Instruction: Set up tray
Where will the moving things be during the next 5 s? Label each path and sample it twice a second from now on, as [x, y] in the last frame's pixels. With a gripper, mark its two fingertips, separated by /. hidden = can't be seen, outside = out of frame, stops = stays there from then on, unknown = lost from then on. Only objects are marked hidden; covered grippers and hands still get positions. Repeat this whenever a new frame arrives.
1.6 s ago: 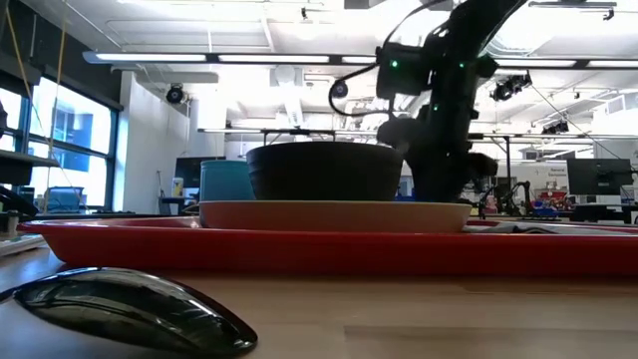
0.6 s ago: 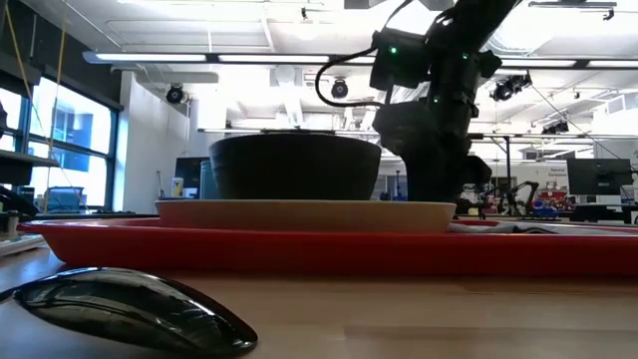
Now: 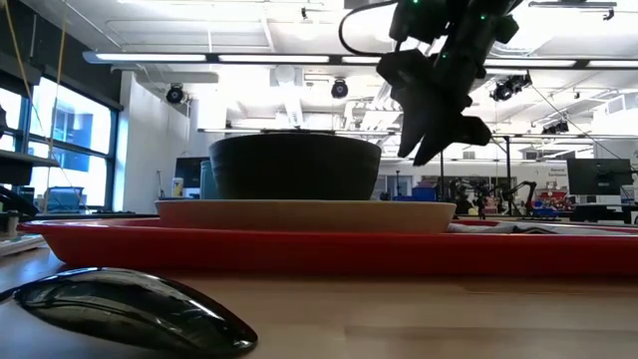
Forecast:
robot's left gripper: outside outside outside outside outside outside outside outside outside outside [33, 2]/outside
robot's right gripper: [403, 155]/[415, 165] [385, 130]/[400, 145] [373, 69]/[386, 90] outside/[357, 21] [344, 9]/[358, 28] [341, 8]/[355, 26] outside/[341, 12] outside/[337, 3] outside/[335, 6] outside outside

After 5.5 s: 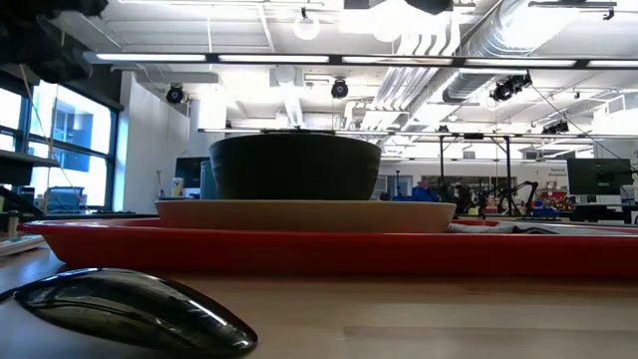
fork with pale handle: [12, 242] [12, 242] [12, 242] [12, 242] [12, 242] [12, 242] [8, 219] [14, 165] hidden hidden hidden

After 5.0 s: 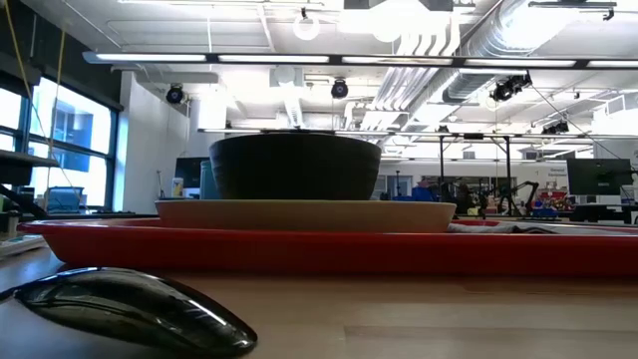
fork with pale handle: hidden hidden hidden hidden [529, 128] [559, 198] [561, 210] [552, 224] [548, 229] stops
robot's right gripper: outside outside outside [445, 47]/[449, 50] [512, 154]/[518, 156] [557, 211]/[564, 213] [568, 231]/[575, 232] [573, 248]/[584, 249] [563, 234]/[609, 243] [533, 191]/[579, 208] [471, 206]/[500, 221]

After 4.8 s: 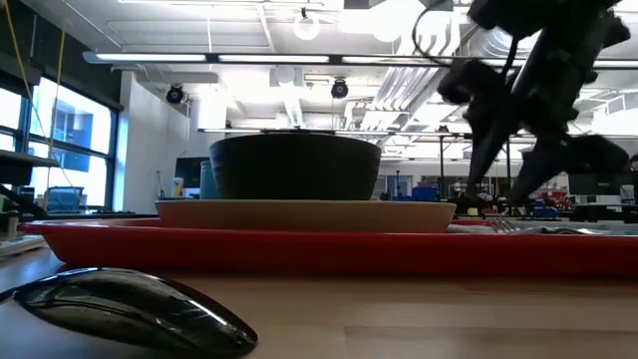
grey cloth napkin: [533, 231] [530, 232] [517, 232] [514, 232] stops
fork with pale handle: [543, 231] [541, 231] [531, 231] [528, 231] stops
robot's left gripper: outside outside outside outside outside [57, 119]/outside [59, 197]/outside [60, 235]/outside [22, 251]/outside outside outside
robot's right gripper: [474, 184]/[507, 203] [460, 226]/[486, 239] [443, 223]/[466, 237] [431, 176]/[454, 195] [444, 108]/[462, 129] [458, 68]/[473, 93] [474, 43]/[489, 72] [464, 10]/[477, 41] [463, 7]/[476, 38] [463, 7]/[475, 39] [459, 10]/[470, 42]

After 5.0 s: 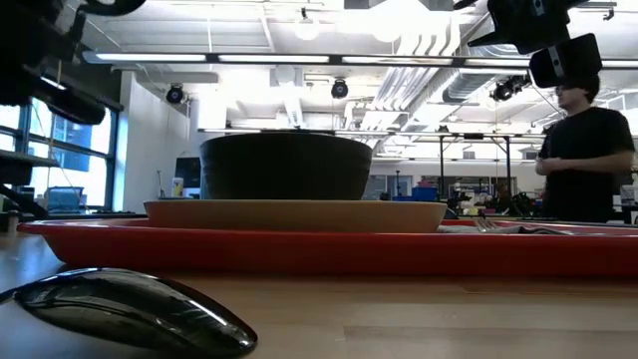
robot's right gripper: [459, 10]/[470, 42] [459, 6]/[470, 38] outside outside outside outside outside outside outside outside outside

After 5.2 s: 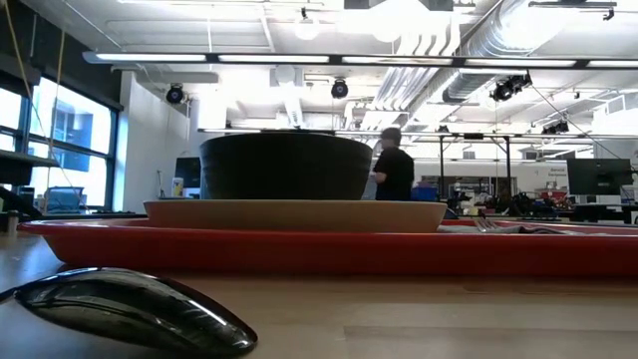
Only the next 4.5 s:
knife with pale handle: hidden hidden hidden [501, 101] [520, 170] [531, 197] [541, 212] [540, 214] [538, 215] [526, 230]
robot's right gripper: outside outside outside [456, 84]/[460, 87] [501, 182]/[506, 184] [506, 207]/[511, 209] [513, 222]/[518, 225] [513, 222]/[519, 226] [508, 219]/[518, 224] [500, 213]/[517, 223]

